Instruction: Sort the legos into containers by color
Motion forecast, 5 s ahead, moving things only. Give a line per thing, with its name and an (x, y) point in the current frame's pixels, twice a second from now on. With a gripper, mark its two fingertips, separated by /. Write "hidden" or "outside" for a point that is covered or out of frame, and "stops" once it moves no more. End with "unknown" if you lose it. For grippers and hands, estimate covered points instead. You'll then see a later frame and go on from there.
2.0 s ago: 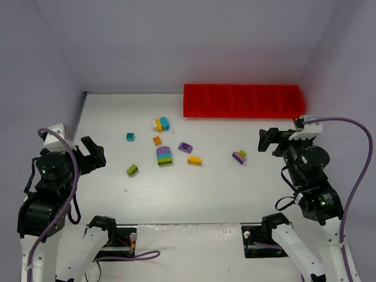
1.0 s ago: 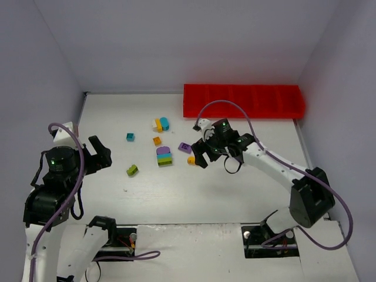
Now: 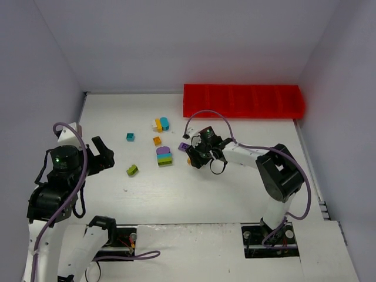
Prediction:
long yellow-orange lego brick: (194, 161) (197, 148) (214, 96) hidden hidden (219, 107) (219, 107) hidden (219, 107) stops
robot's left gripper: (92, 158)/(113, 152) (99, 157)/(119, 152) (100, 158)/(119, 153) (102, 158)/(121, 152) (104, 156)/(123, 149) (106, 154)/(124, 149) (107, 157)/(126, 151) (107, 159)/(126, 154) (107, 159)/(126, 154) (113, 160)/(131, 159) (123, 158)/(137, 160)
robot's right gripper: (192, 165)/(196, 161) (197, 153)/(199, 150) (214, 99)/(218, 98) (215, 104)/(223, 103) (201, 114)/(212, 108) (183, 151)/(193, 141) (183, 152)/(185, 149) (218, 118)/(223, 116) (240, 98)/(244, 98) (235, 101)/(244, 100) (211, 113)/(220, 110)

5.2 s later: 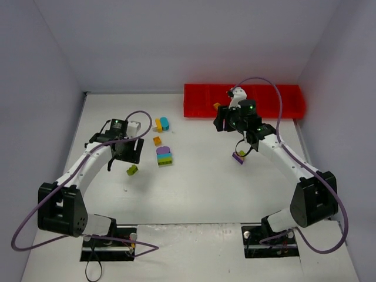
small lime green lego brick: (132, 170) (132, 170) (136, 161) (141, 145) (153, 121) (158, 115) (163, 113) (185, 107) hidden hidden hidden
robot's left gripper: (126, 159)/(139, 161) (130, 164)/(139, 167) (136, 168)/(138, 169) (142, 138)/(144, 138) (153, 115)/(155, 113) (154, 110)/(156, 109) (156, 111)/(158, 110) (137, 121)/(151, 113) (121, 138)/(139, 132) (120, 146)/(138, 140) (121, 140)/(138, 136)
robot's right gripper: (214, 122)/(223, 120) (216, 128)/(225, 127) (217, 132)/(226, 130) (204, 137)/(213, 134) (168, 124)/(177, 116) (154, 122)/(163, 113) (155, 119)/(159, 116) (186, 112)/(190, 110) (256, 93)/(260, 94) (262, 95)/(269, 96) (256, 97)/(266, 99)

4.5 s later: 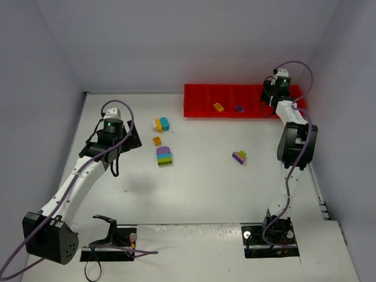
small square teal lego brick: hidden (130, 137) (130, 137) (132, 133) hidden hidden hidden (191, 106) stops
small square orange lego brick: (157, 141) (157, 141) (157, 141) (157, 141) (157, 141) (157, 141) (157, 141) (157, 141) (157, 141) (157, 141) (165, 130)
robot's left gripper: (120, 146)/(138, 140) (121, 140)/(138, 136) (123, 136)/(135, 135) (132, 135)/(136, 135) (163, 92)/(167, 92) (199, 91)/(203, 92) (193, 94)/(204, 96) (171, 94)/(184, 94) (154, 133)/(166, 131) (157, 142)/(161, 141) (162, 131)/(165, 131)
robot's right gripper: (262, 95)/(269, 96) (256, 97)/(266, 99) (231, 96)/(242, 96) (233, 106)/(244, 107) (236, 115)/(248, 116) (237, 126)/(248, 126) (236, 133)/(247, 132) (227, 138)/(238, 137) (216, 143)/(227, 142) (214, 144)/(225, 142) (205, 131)/(215, 129)

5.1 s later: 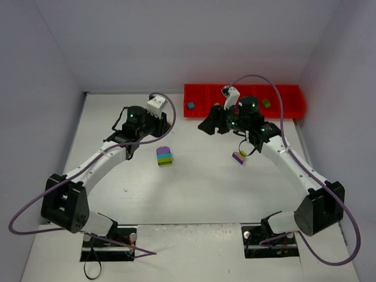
small square orange lego brick: (168, 125) (179, 131) (182, 132) (184, 128) hidden hidden (220, 102) (220, 102) (220, 102) (220, 102) hidden
rounded purple lego piece: (163, 150) (163, 150) (163, 150) (163, 150) (163, 150) (163, 150) (163, 150) hidden hidden hidden (175, 138)
robot's left gripper: (167, 124)/(170, 125) (181, 129)/(183, 132) (184, 131)/(186, 135) (181, 126)/(186, 134) (159, 123)/(175, 131) (146, 143)/(164, 142) (152, 145)/(170, 142) (155, 158)/(172, 156) (160, 161)/(170, 160) (163, 152)/(174, 153) (165, 142)/(175, 149)
robot's right gripper: (198, 127)/(207, 125) (184, 128)/(191, 125) (181, 133)/(185, 131) (182, 127)/(184, 126) (220, 103)/(223, 102) (217, 99)/(222, 99) (218, 98)/(228, 96) (224, 105)/(235, 104) (218, 115)/(230, 114) (204, 122)/(215, 119) (183, 128)/(193, 123)

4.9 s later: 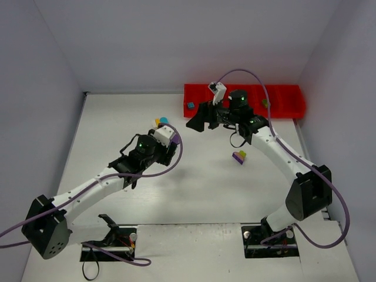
rounded purple lego piece: (175, 138) (177, 135) (179, 134) (197, 117) (228, 98) (241, 96) hidden (243, 98) stops
long teal lego brick: hidden (174, 139) (174, 140) (174, 145) (173, 147) (171, 150) (171, 151) (174, 147) (176, 144) stops
robot's left gripper: (163, 144)/(173, 151) (167, 139)/(177, 147) (169, 139)/(178, 147) (170, 142)/(179, 150) (166, 146)/(176, 154) (163, 149)/(173, 157) (164, 149)/(173, 157) (168, 144)/(176, 153) (169, 142)/(178, 151) stops
robot's right gripper: (187, 125)/(197, 120) (175, 136)/(184, 132) (176, 137)/(178, 136) (183, 130)/(186, 128) (231, 92)/(236, 91) (240, 98)/(245, 98) (232, 95)/(244, 96) (187, 117)/(197, 114) (175, 138)/(184, 134) (172, 143)/(179, 140) (171, 145)/(176, 143)

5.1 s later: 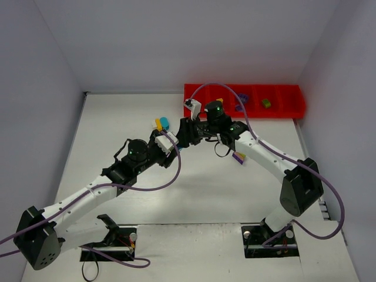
long teal lego brick: (178, 143) (179, 143) (184, 144) (195, 119) (196, 102) hidden hidden (200, 102) stops
long lime green lego brick: hidden hidden hidden (169, 150) (166, 153) (162, 154) (167, 152) (173, 145) (175, 143) (176, 142) (221, 114)
robot's left gripper: (170, 141)/(178, 150) (171, 141)/(179, 150) (175, 141)/(183, 150) (169, 153)/(177, 161) (161, 146)/(171, 154) (156, 149)/(166, 157) (163, 148)/(172, 156) (169, 138)/(178, 147) (171, 138)/(179, 148) (170, 138)/(178, 148) (152, 136)/(170, 144)
robot's right gripper: (170, 146)/(175, 143) (172, 146)/(175, 145) (178, 145)/(181, 143) (193, 121)/(197, 120) (194, 102)/(198, 101) (187, 102)/(199, 99) (185, 113)/(195, 108) (172, 141)/(179, 135) (170, 144)/(176, 138) (170, 144)/(172, 142) (215, 113)/(219, 112)

